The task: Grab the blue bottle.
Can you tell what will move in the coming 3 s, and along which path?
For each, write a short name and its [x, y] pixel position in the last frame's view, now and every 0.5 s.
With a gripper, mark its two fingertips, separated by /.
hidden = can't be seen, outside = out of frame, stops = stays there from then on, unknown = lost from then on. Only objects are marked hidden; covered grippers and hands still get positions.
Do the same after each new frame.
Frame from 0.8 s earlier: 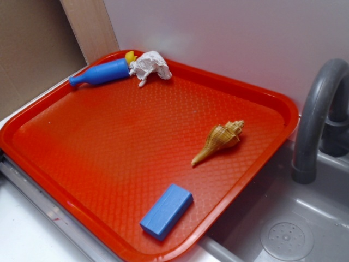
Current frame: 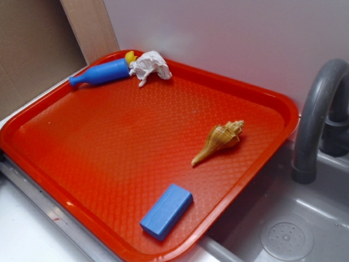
blue plastic bottle: [101, 73] [101, 73] [101, 75] [101, 77] [90, 71] [62, 60] [34, 48]
robot's right gripper: outside [52, 18]/[61, 41] [93, 57]/[101, 79] [107, 72]/[115, 91] [116, 77]/[122, 91] [105, 68]/[110, 86] [55, 46]/[63, 60]

